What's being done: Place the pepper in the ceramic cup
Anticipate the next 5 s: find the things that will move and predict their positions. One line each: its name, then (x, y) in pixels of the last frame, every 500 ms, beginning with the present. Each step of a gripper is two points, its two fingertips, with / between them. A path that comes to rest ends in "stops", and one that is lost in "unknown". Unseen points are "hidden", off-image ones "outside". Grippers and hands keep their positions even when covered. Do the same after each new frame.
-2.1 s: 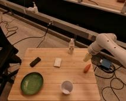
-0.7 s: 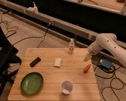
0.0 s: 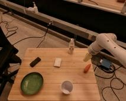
red pepper: (87, 69) (87, 69) (87, 69) (87, 69) (87, 69) (87, 69) (87, 69) (87, 69) (86, 68) (85, 66) (84, 60)
robot's right gripper: (85, 61)/(88, 50) (85, 63)/(87, 52) (87, 66)/(87, 55) (93, 66)/(93, 56) (93, 66)/(94, 56) (94, 67)/(94, 55) (92, 72)/(91, 60) (90, 74)/(89, 62) (88, 72)/(88, 66) (89, 67)/(89, 66) (88, 61)/(88, 60)

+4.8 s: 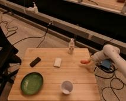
red pepper: (85, 62) (82, 58) (76, 58) (74, 59) (72, 62) (71, 69) (69, 78) (67, 85) (66, 87) (64, 87) (62, 88)
robot's right gripper: (89, 63)/(89, 62) (86, 59)/(86, 58) (80, 59)/(80, 58) (77, 61)/(77, 60) (77, 61)/(77, 60) (74, 70)/(74, 69) (72, 79)/(72, 78) (70, 87)/(69, 86) (70, 87)/(69, 86) (67, 87)/(67, 86) (64, 90)/(63, 86)

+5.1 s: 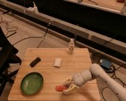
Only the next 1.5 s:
red pepper: (61, 88) (62, 85) (67, 86) (66, 90)
robot's right gripper: (64, 91)/(63, 85) (67, 93)/(63, 78) (70, 93)/(65, 77) (72, 93)/(68, 75)

